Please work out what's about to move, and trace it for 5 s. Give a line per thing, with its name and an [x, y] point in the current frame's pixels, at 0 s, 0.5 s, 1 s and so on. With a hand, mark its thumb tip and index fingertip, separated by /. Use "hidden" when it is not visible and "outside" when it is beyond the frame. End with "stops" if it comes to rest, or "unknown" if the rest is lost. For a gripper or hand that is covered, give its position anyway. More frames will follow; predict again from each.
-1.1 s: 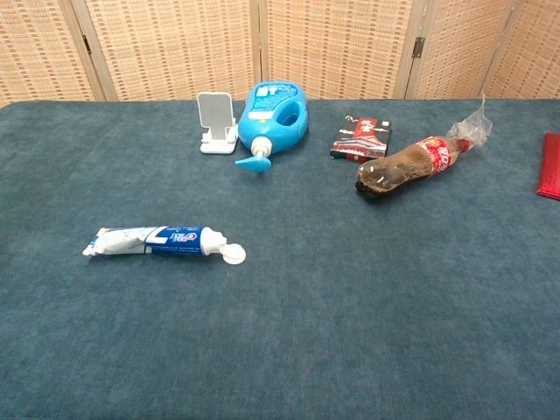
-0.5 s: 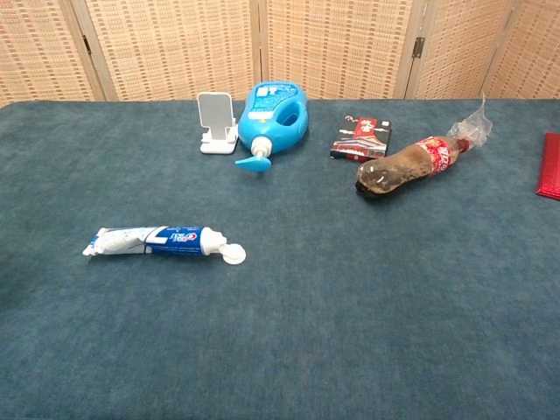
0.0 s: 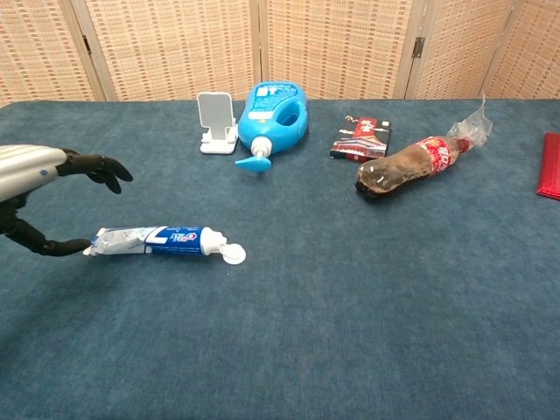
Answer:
blue and white toothpaste tube: [161, 241] [161, 241] [161, 241] [162, 237] [170, 190] [216, 138] [252, 106] [267, 94] [269, 101] [253, 123] [234, 95]
left robot hand: [89, 243]/[131, 179] [133, 250]/[163, 208] [148, 250]/[168, 225] [151, 247]/[164, 223] [156, 201]/[167, 175] [193, 154]/[205, 116] [226, 126]/[238, 84] [240, 117]/[252, 71] [244, 125]/[257, 79] [231, 145]/[244, 100] [214, 120]/[222, 73]
right robot hand: outside outside outside outside outside outside [413, 103]/[446, 0] [379, 95]/[401, 0] [357, 91]/[370, 0] [354, 73]/[365, 0] [353, 24]/[364, 0]

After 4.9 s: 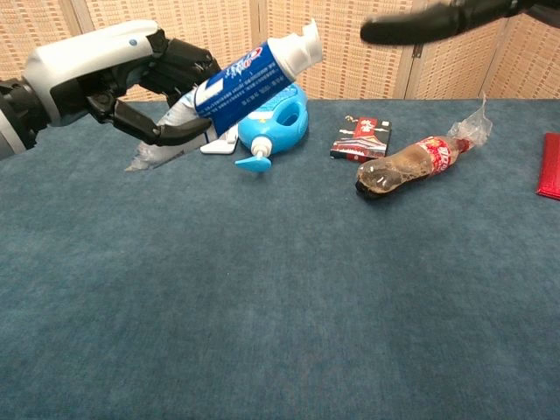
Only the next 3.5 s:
blue and white toothpaste tube: [229, 96] [249, 88] [258, 85] [254, 86] [244, 94] [217, 143] [197, 213] [194, 222]
left robot hand: [210, 123]/[218, 75] [229, 113]/[237, 64] [238, 107]/[245, 59] [235, 106]/[244, 59] [226, 112]/[236, 69] [200, 157]/[213, 122] [182, 219]/[203, 187] [166, 218]/[207, 159]
right robot hand: [362, 32]/[372, 0] [310, 0]/[328, 0] [251, 0]/[273, 0] [235, 0]/[257, 0] [241, 0]/[263, 0] [337, 0]/[359, 0] outside outside

